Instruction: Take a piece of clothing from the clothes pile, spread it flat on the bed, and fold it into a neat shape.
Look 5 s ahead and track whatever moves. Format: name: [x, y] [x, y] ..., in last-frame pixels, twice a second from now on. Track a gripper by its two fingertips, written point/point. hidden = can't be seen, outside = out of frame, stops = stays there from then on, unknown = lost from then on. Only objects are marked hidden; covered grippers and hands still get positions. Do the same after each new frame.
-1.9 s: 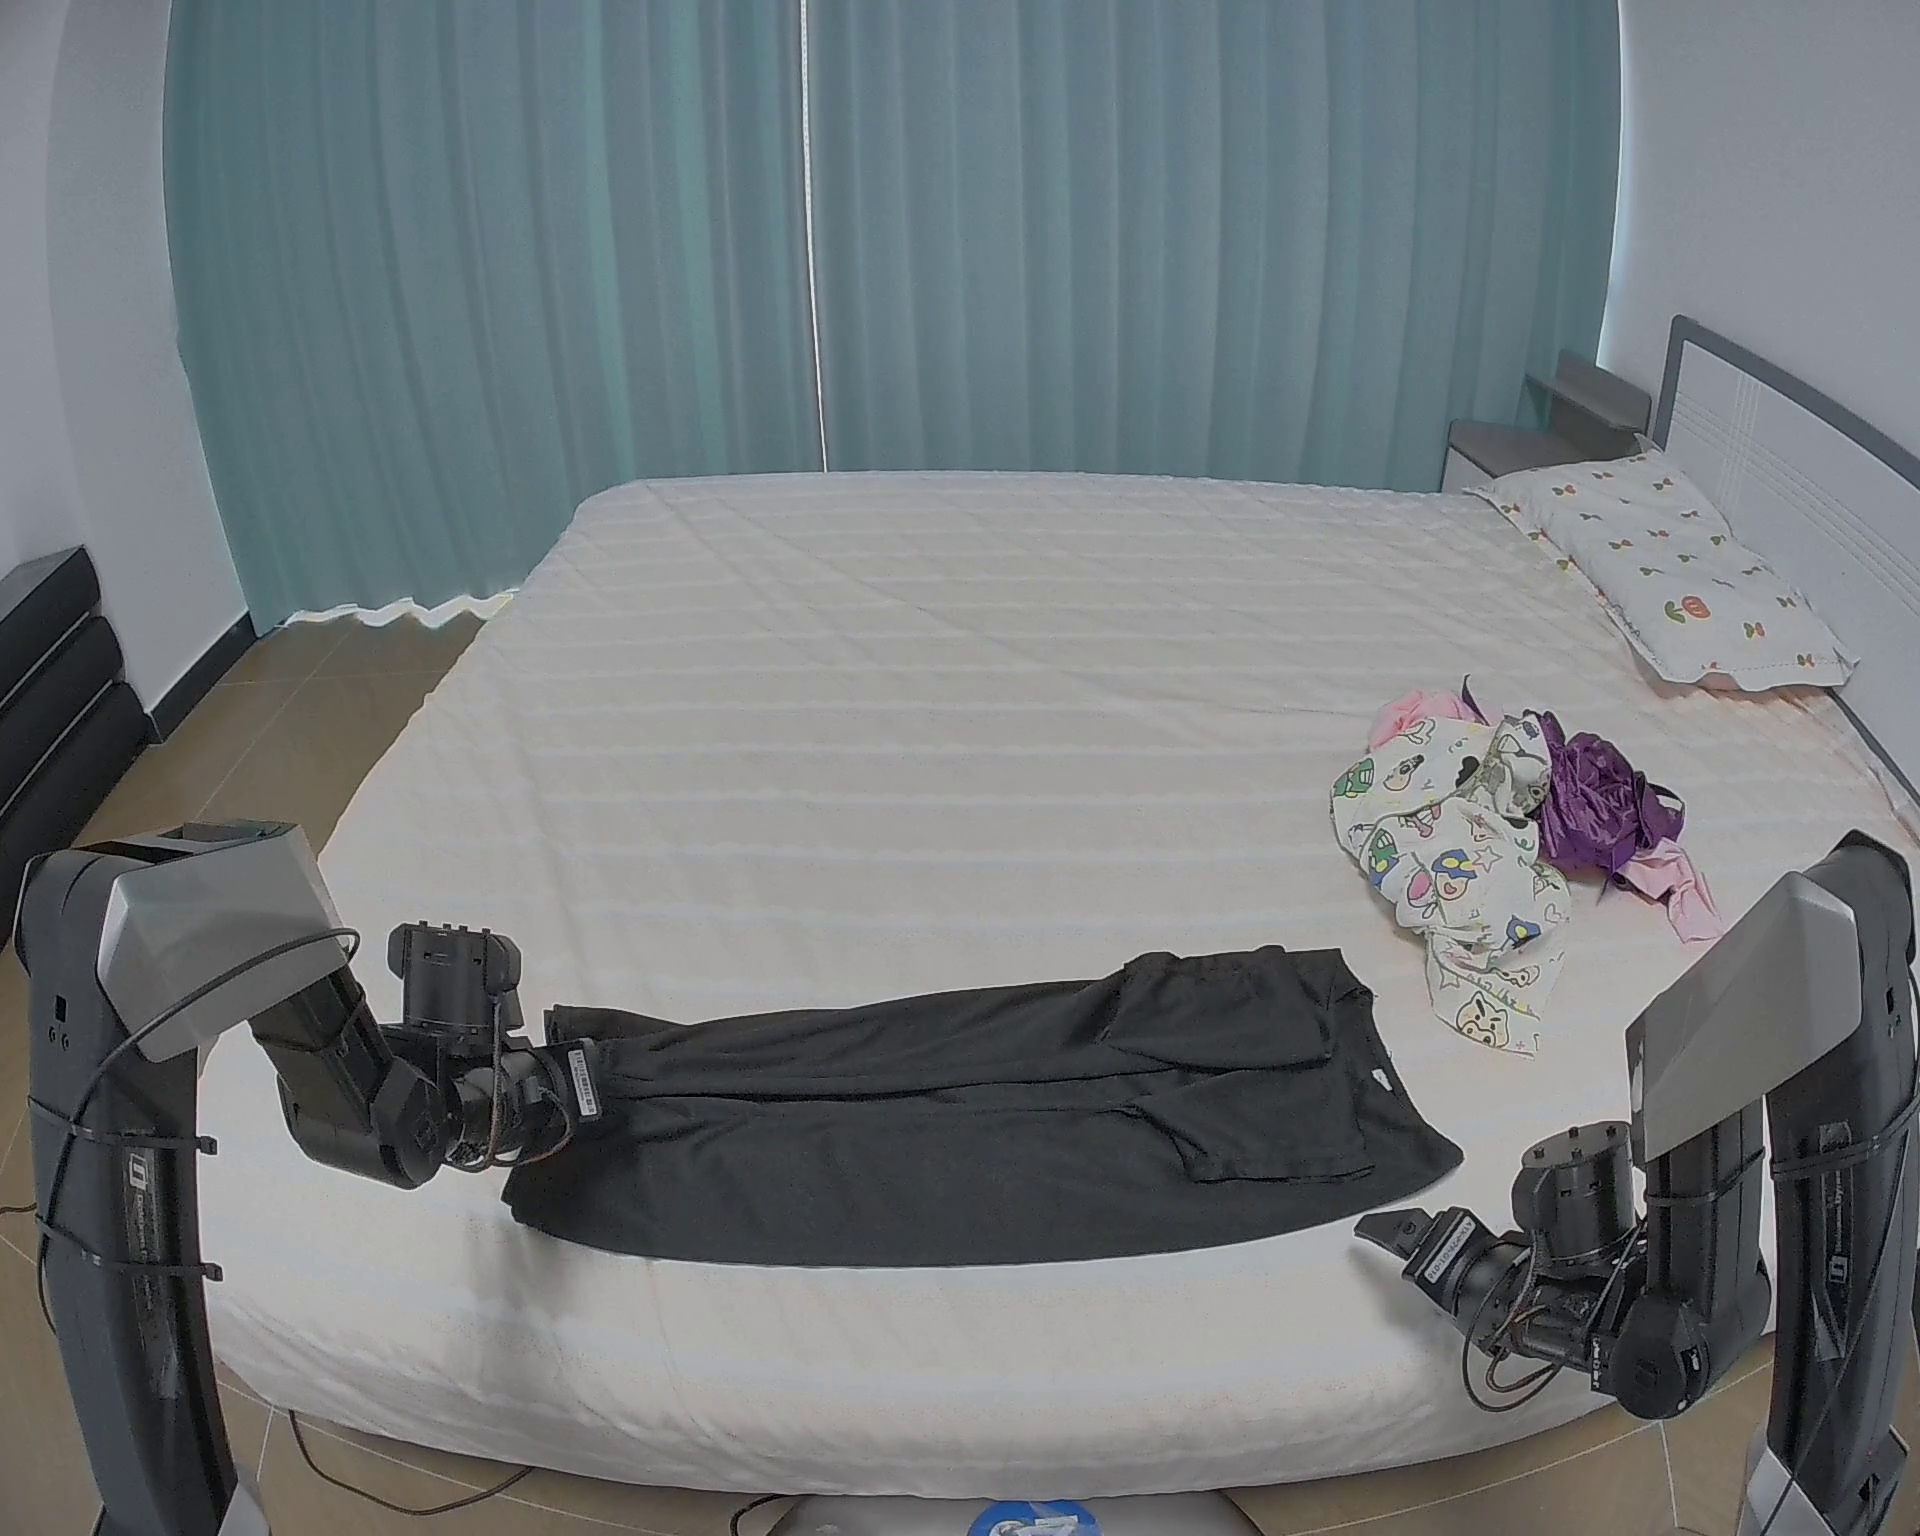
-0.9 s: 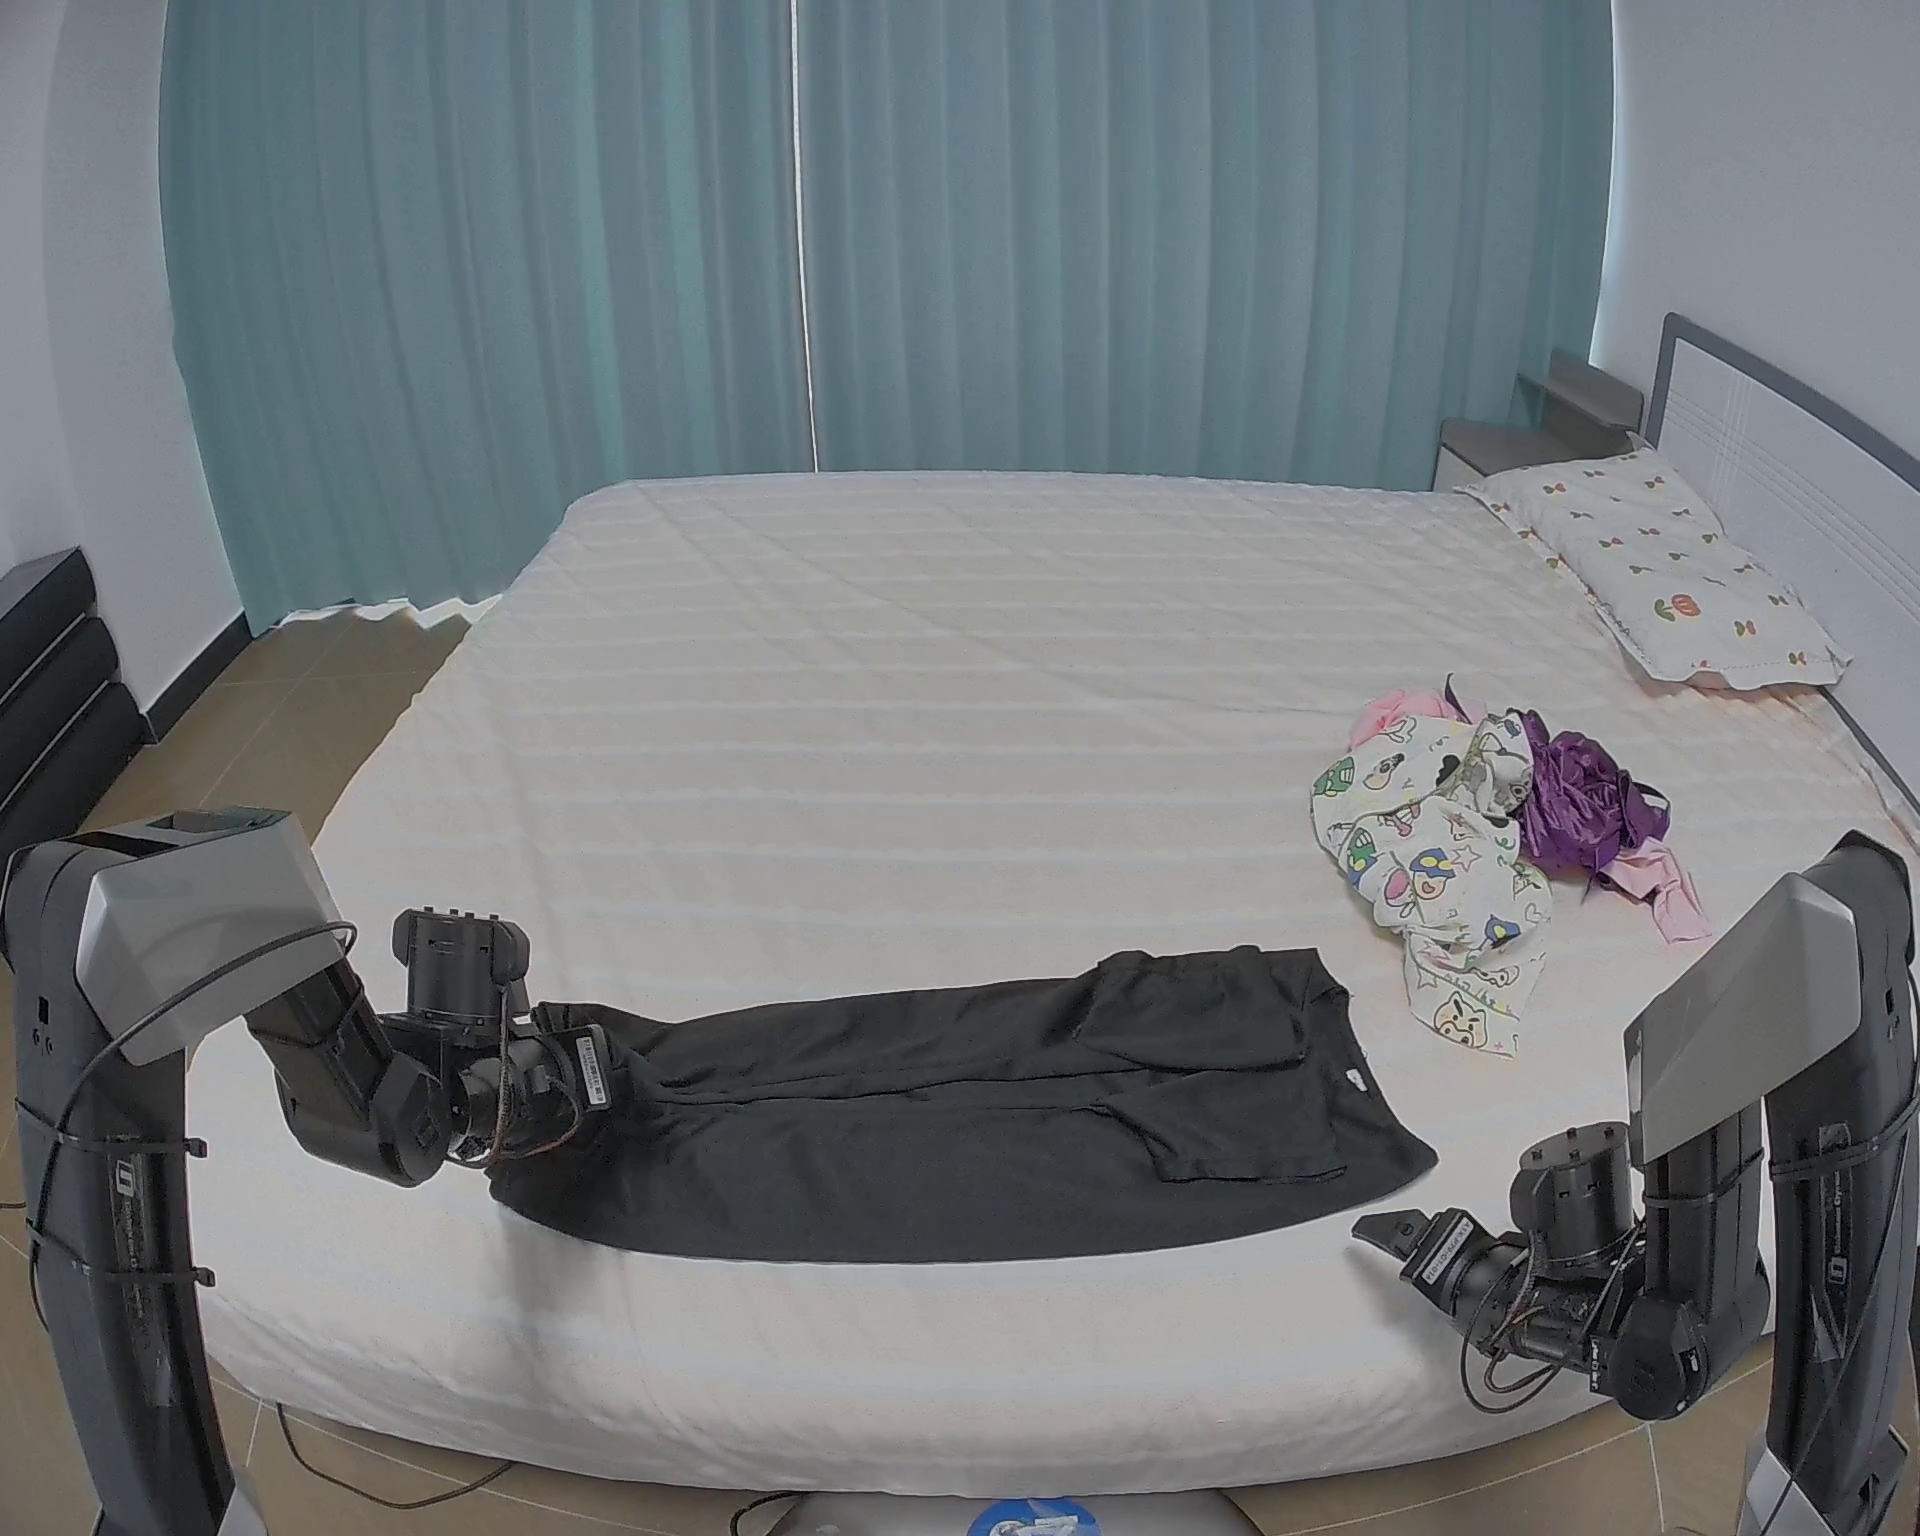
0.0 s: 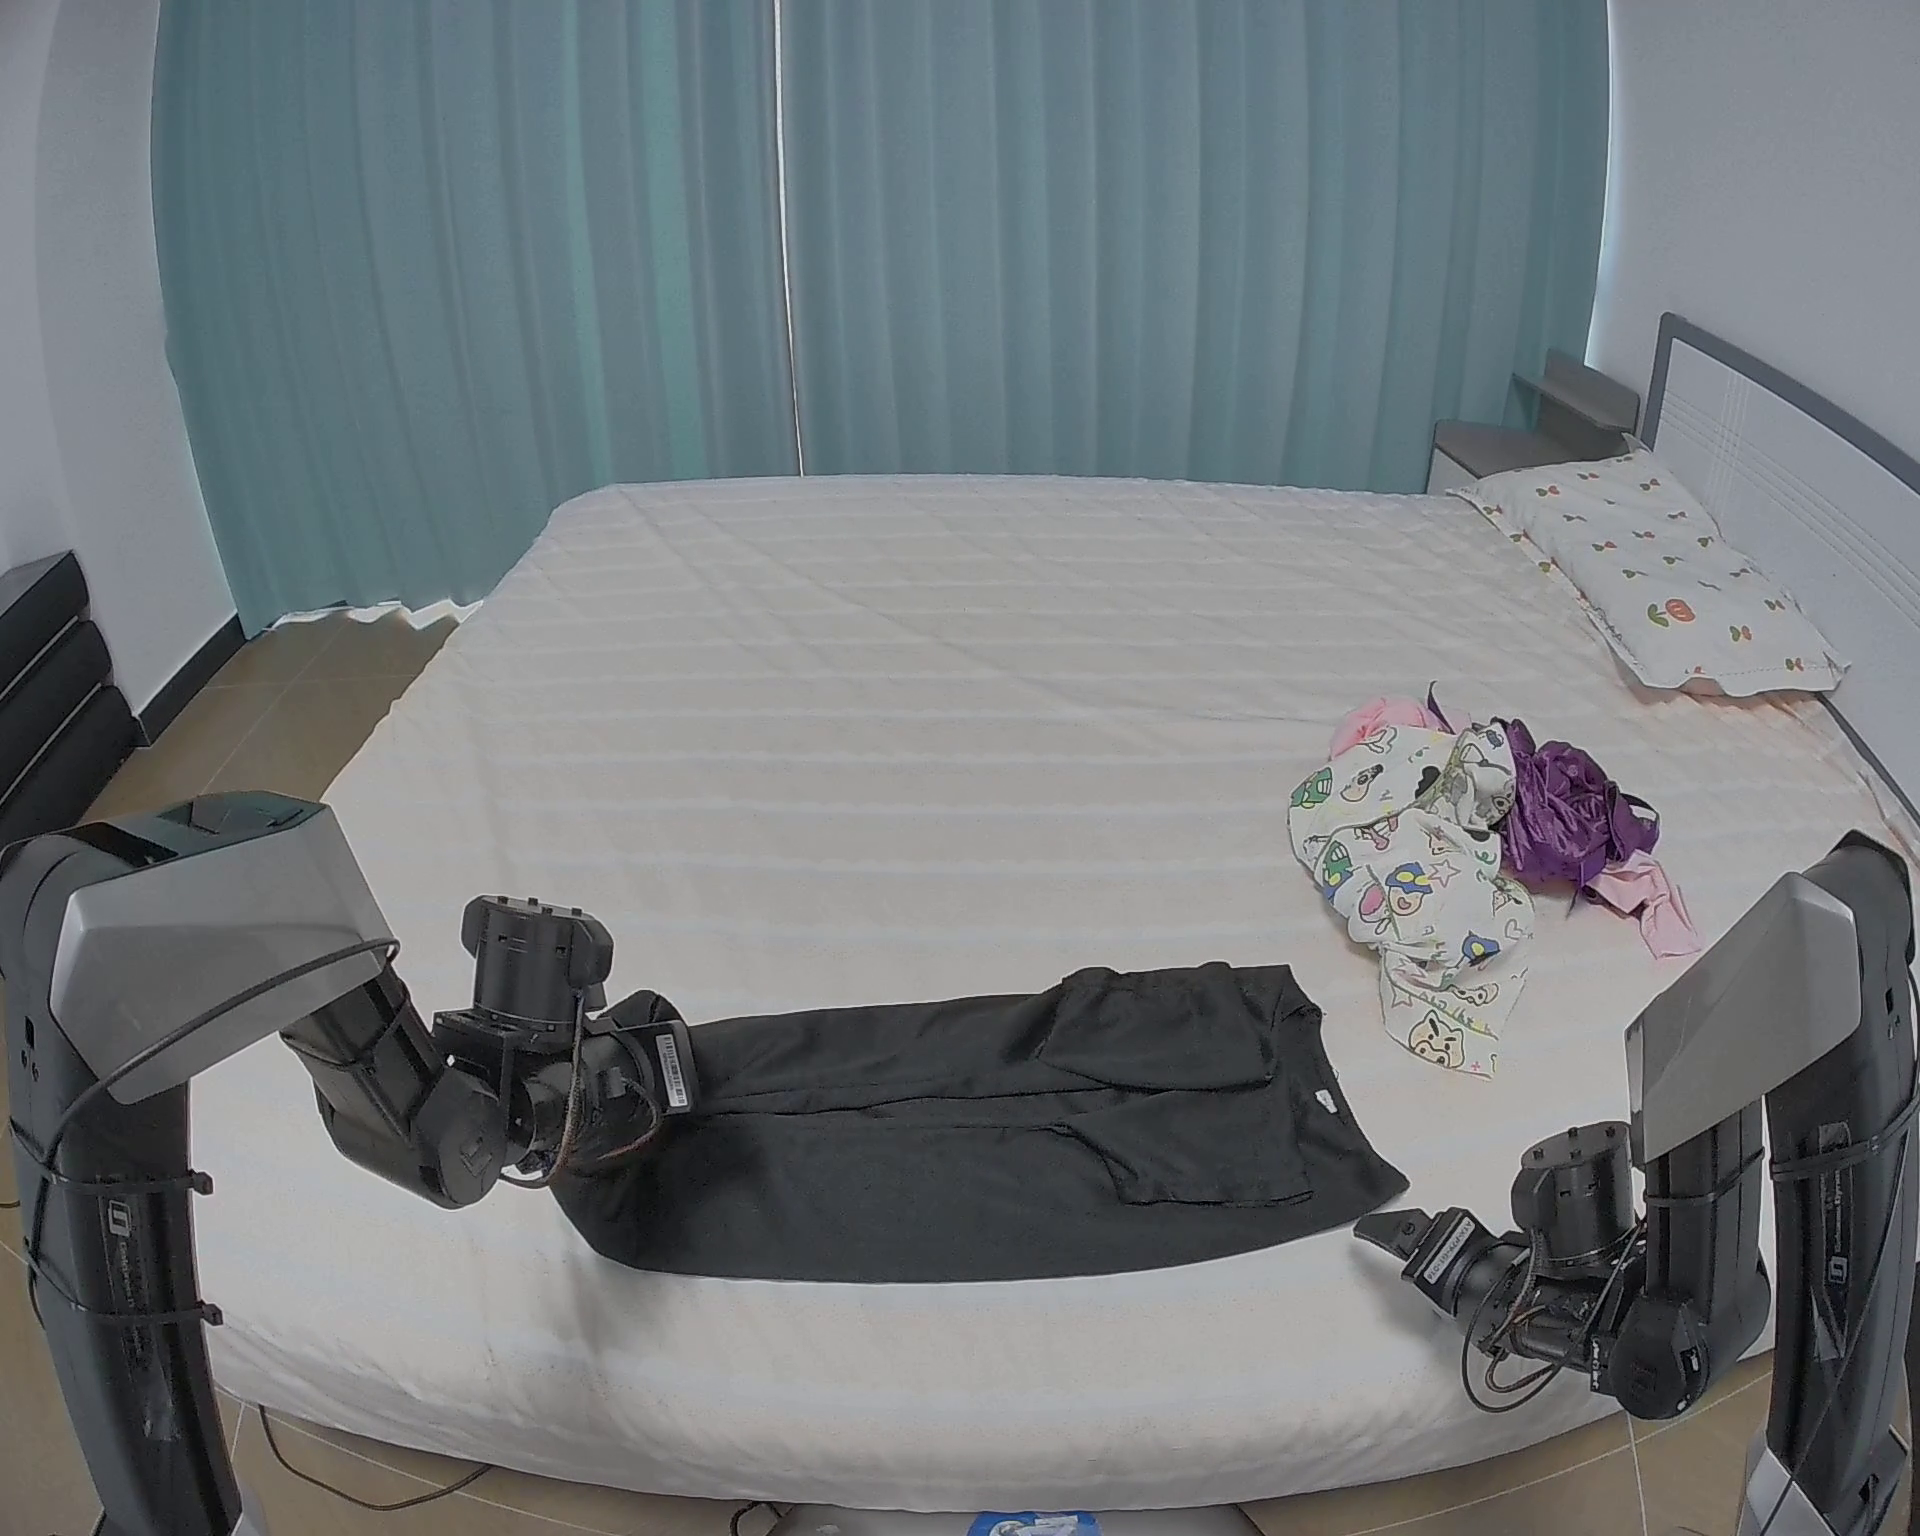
black garment: [978, 1128] [987, 1119] [994, 1103] [986, 1089] [960, 1089] [900, 1095] [840, 1101] [780, 1107] [797, 1103] [815, 1099] [898, 1099]
robot's left gripper: [672, 1057]/[680, 1056] [697, 1062]/[706, 1061] [695, 1046]/[704, 1045] [697, 1028]/[706, 1026] [731, 1020]/[740, 1019] [804, 997]/[814, 995] [864, 996]/[873, 994] [822, 1006]/[943, 956] [746, 1034]/[863, 957] [568, 1062]/[648, 963] [549, 1066]/[620, 961]
robot's right gripper: [1368, 1222]/[1445, 1295] [1368, 1222]/[1445, 1295] [1368, 1222]/[1445, 1295] [1368, 1223]/[1445, 1295] [1367, 1222]/[1445, 1294] [1367, 1222]/[1445, 1294] [1365, 1226]/[1445, 1297] [1364, 1227]/[1444, 1298] [1364, 1227]/[1444, 1298] [1347, 1181]/[1440, 1234] [1247, 1149]/[1360, 1182]

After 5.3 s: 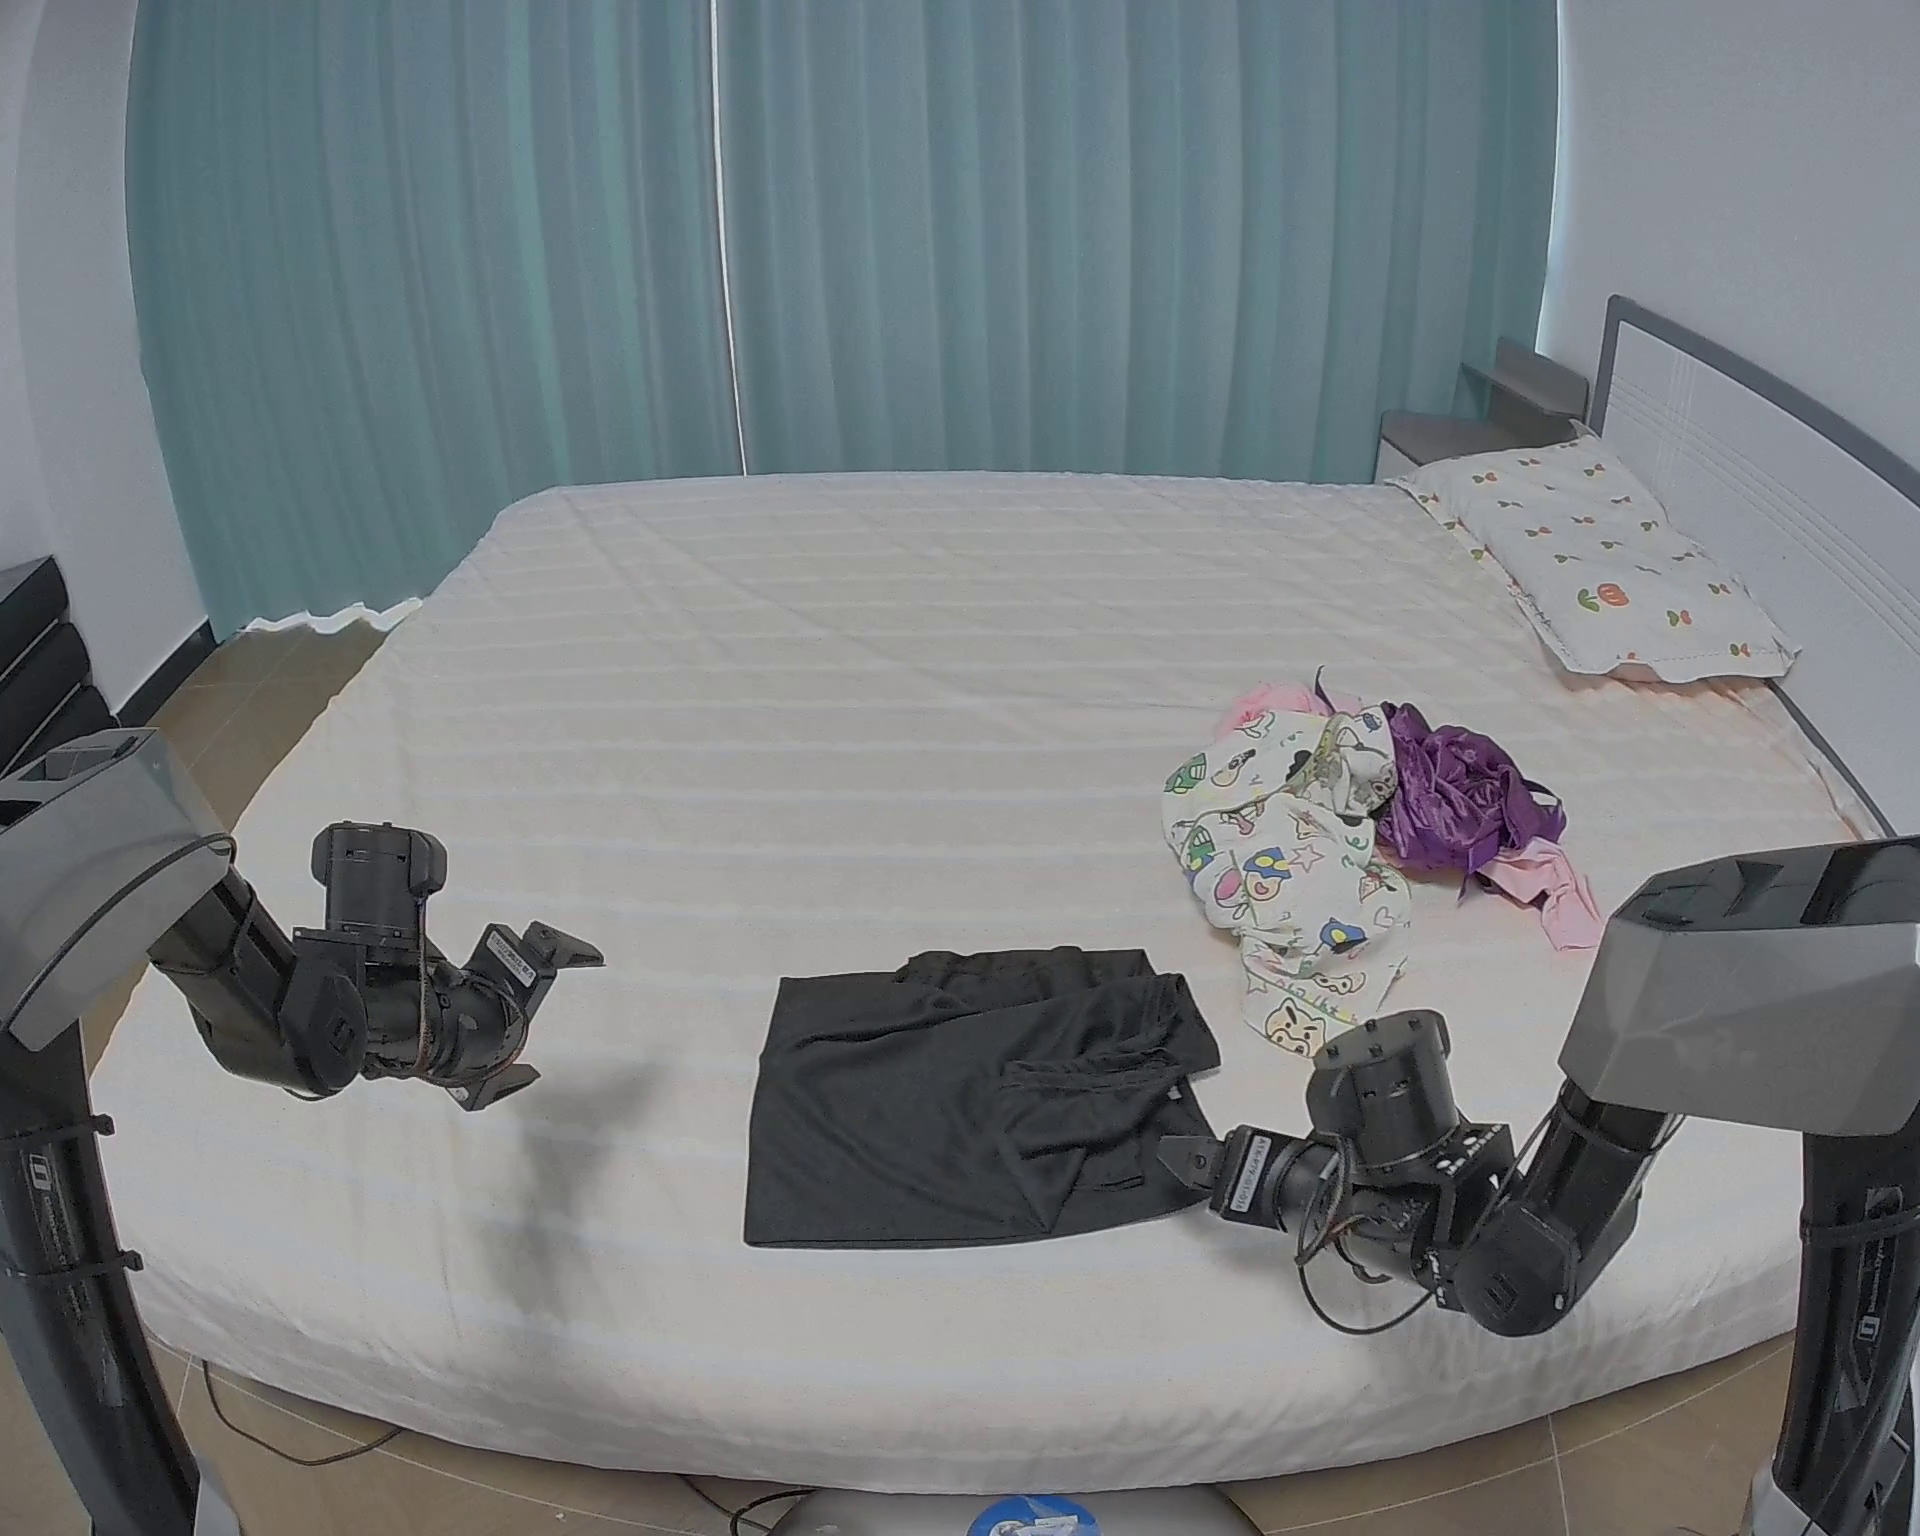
black garment: [975, 1101] [1068, 1104] [1070, 1109] [1071, 1113] [1073, 1113] [1084, 1113] [1088, 1113] [1089, 1117] [1090, 1133] [1092, 1152] [1094, 1151]
robot's right gripper: [1162, 1130]/[1287, 1160] [1118, 1109]/[1255, 1121] [1108, 1120]/[1245, 1118] [1170, 1130]/[1304, 1127] [1258, 1129]/[1388, 1129] [1322, 1156]/[1454, 1156] [1284, 1072]/[1416, 1084] [1205, 950]/[1321, 990] [1196, 961]/[1299, 1012] [1248, 1007]/[1254, 1010] [1274, 960]/[1279, 964]

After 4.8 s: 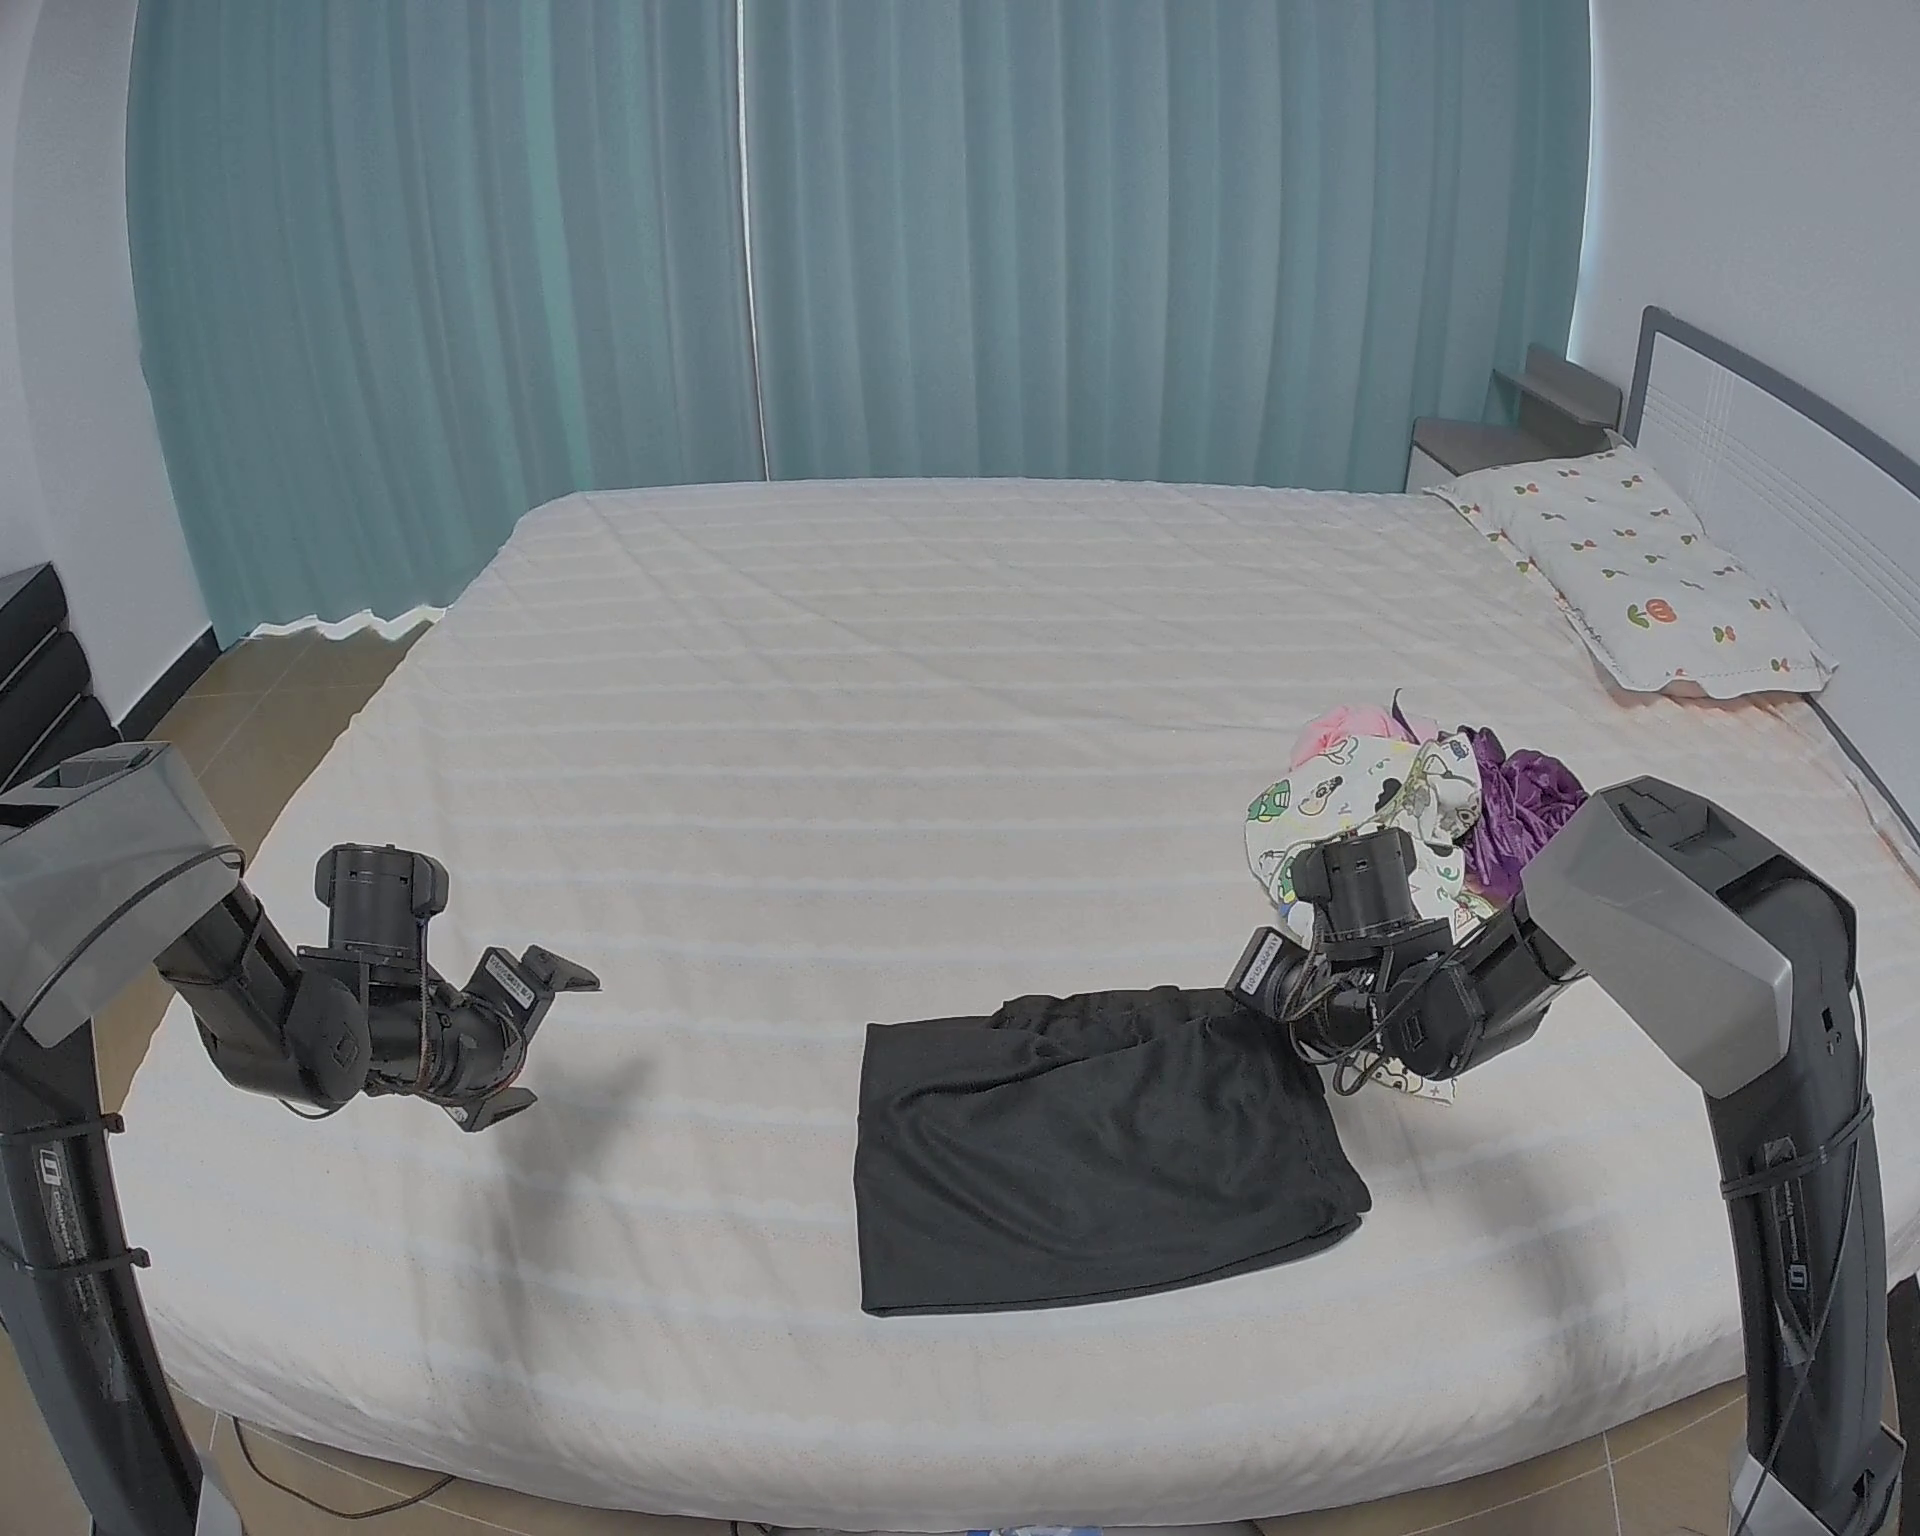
robot's right gripper: [1258, 975]/[1263, 979] [1289, 956]/[1294, 959] [1254, 923]/[1344, 989] [1256, 1084]/[1362, 1121] [1295, 1160]/[1338, 1168] [1339, 1184]/[1346, 1185] [1298, 1164]/[1408, 1179] [1245, 975]/[1347, 1023] [1233, 995]/[1297, 1028] [1278, 995]/[1283, 998] [1299, 988]/[1308, 994]

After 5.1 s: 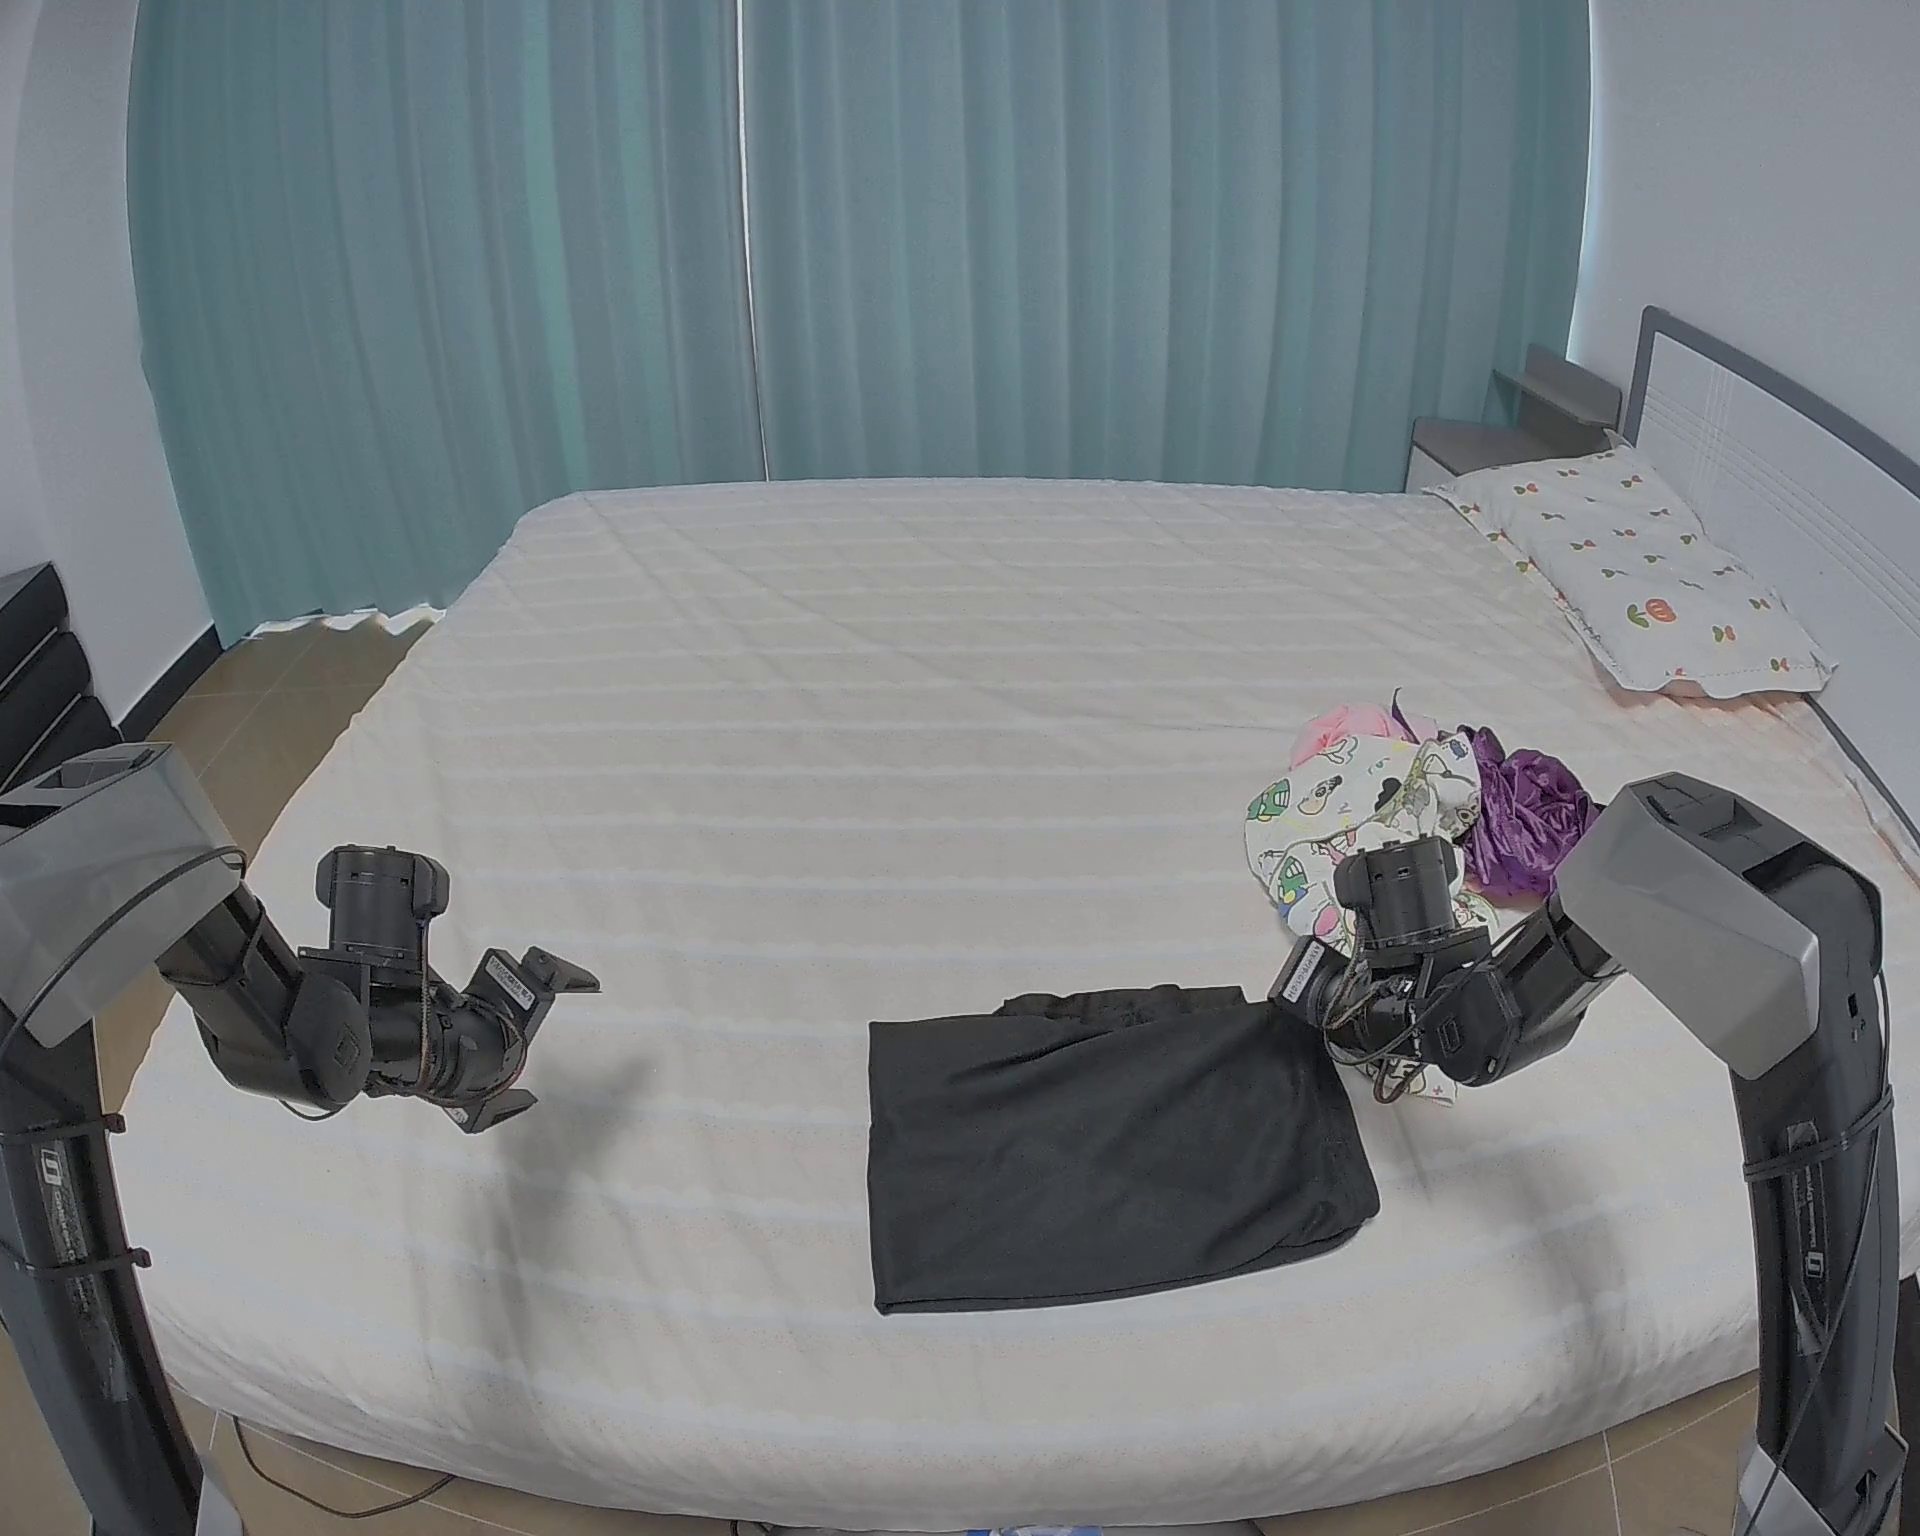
black garment: [1110, 1149] [1106, 1123] [1102, 1096] [1101, 1086] [1100, 1086] [1097, 1087] [1114, 1091] [1151, 1102] [1189, 1104] [1236, 1112] [1272, 1127]
robot's left gripper: [533, 1092]/[594, 985] [534, 1093]/[596, 986] [535, 1094]/[597, 987] [535, 1095]/[596, 988] [535, 1094]/[596, 987] [534, 1094]/[596, 987] [535, 1095]/[597, 988] [535, 1095]/[597, 988] [538, 1095]/[600, 988] [539, 1096]/[602, 990] [564, 1111]/[632, 1006]
robot's right gripper: [1288, 985]/[1317, 1004] [1256, 1019]/[1360, 1059] [1245, 1054]/[1349, 1075] [1242, 1027]/[1334, 1052] [1177, 1033]/[1266, 1053] [1216, 1053]/[1224, 1054] [1248, 1078]/[1256, 1080] [1299, 1088]/[1307, 1090] [1345, 1074]/[1353, 1076] [1388, 1083]/[1396, 1085] [1431, 1097]/[1439, 1099]

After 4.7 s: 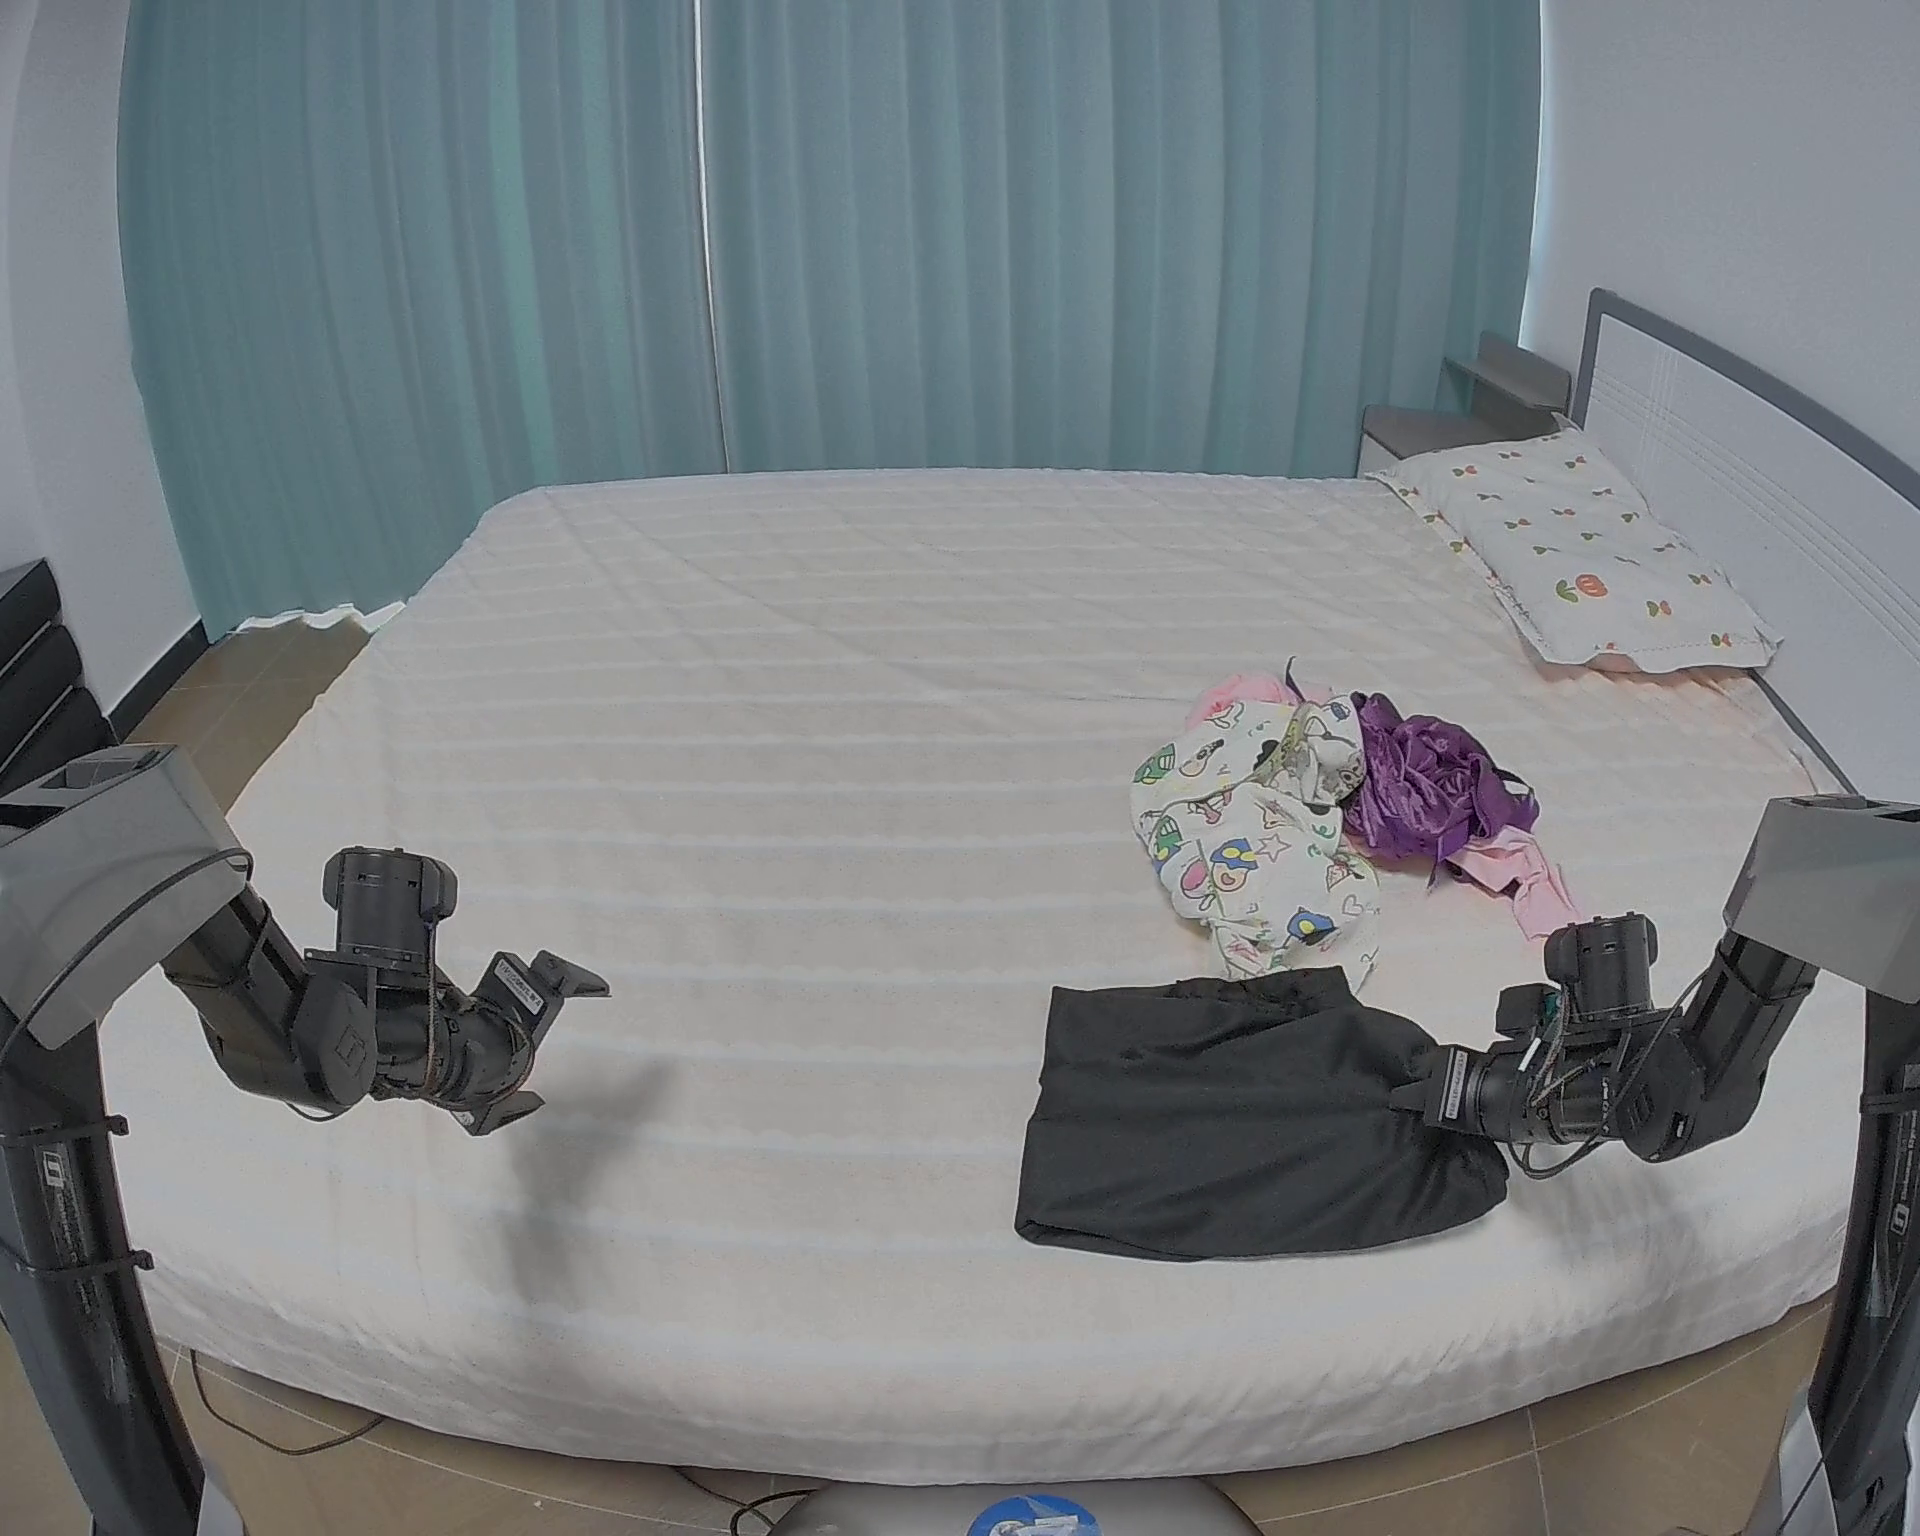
black garment: [1251, 1119] [1287, 1132] [1288, 1148] [1257, 1161] stops
robot's left gripper: [540, 1094]/[604, 988] [569, 1114]/[637, 1009] stops
robot's right gripper: [1405, 1089]/[1413, 1091] [1450, 1095]/[1458, 1097] [1417, 1104]/[1457, 1113] [1404, 1043]/[1484, 1082] [1378, 1033]/[1448, 1086] [1412, 1032]/[1416, 1036] [1464, 1029]/[1468, 1033] [1446, 1003]/[1519, 1068] [1370, 1035]/[1418, 1075] [1408, 1029]/[1412, 1034] [1468, 1001]/[1471, 1006]

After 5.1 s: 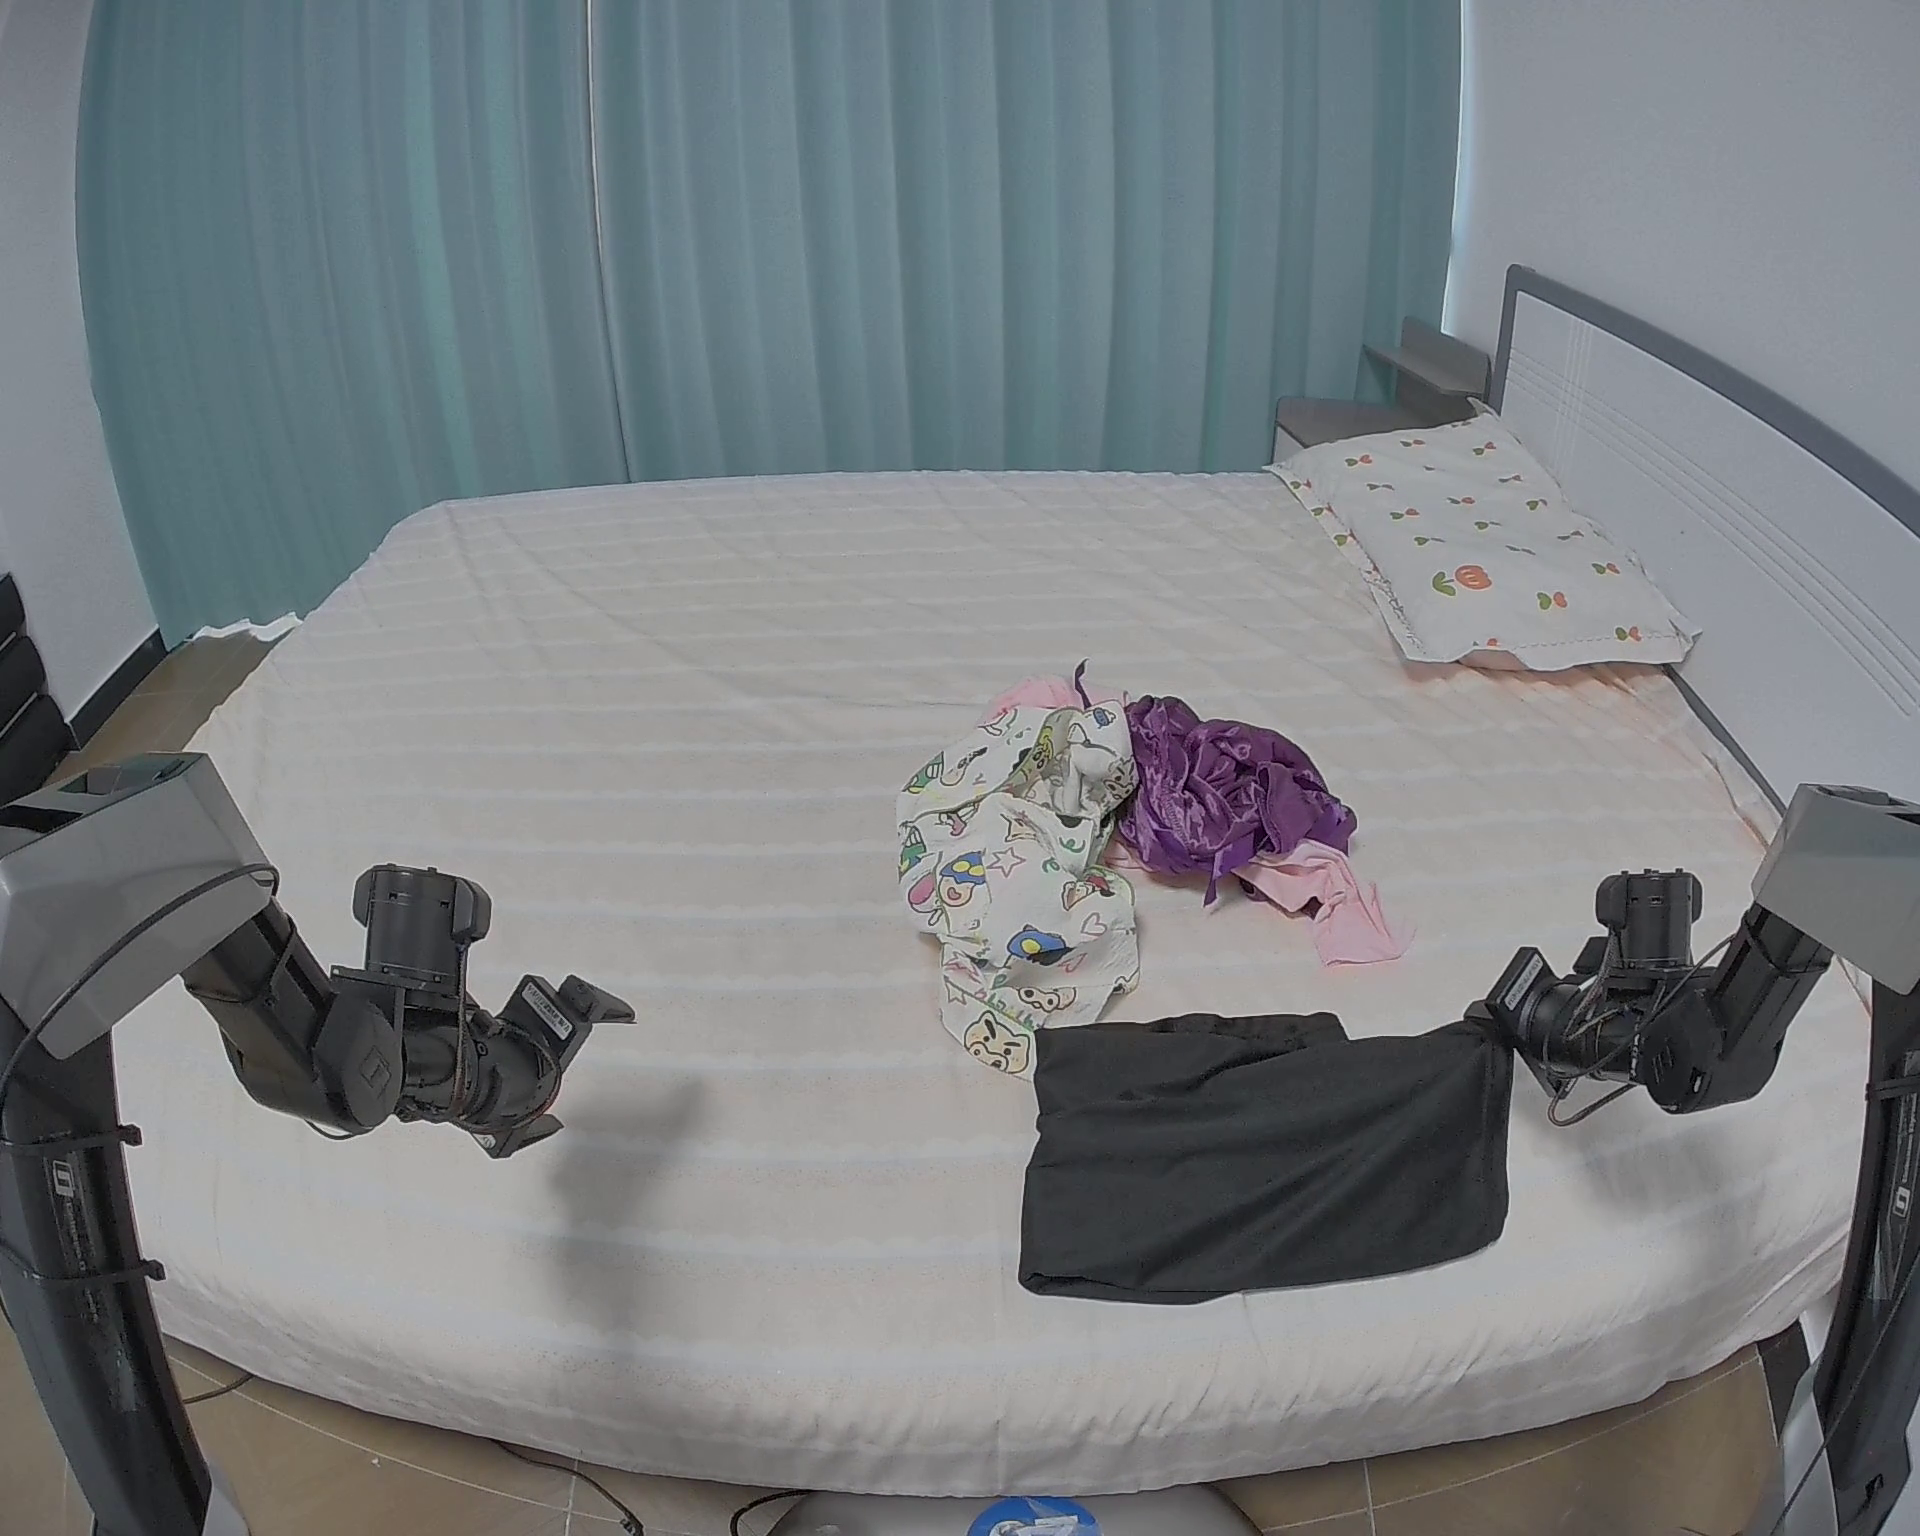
robot's right gripper: [1474, 1007]/[1477, 1011] [1483, 1022]/[1490, 1029] [1452, 984]/[1521, 1048] [1462, 1145]/[1540, 1171] [1475, 1220]/[1482, 1221] [1498, 1245]/[1502, 1245] [1504, 1263]/[1534, 1264] [1477, 1114]/[1559, 1136] [1343, 1023]/[1432, 1055] [1342, 1041]/[1363, 1048] [1358, 1023]/[1363, 1026]

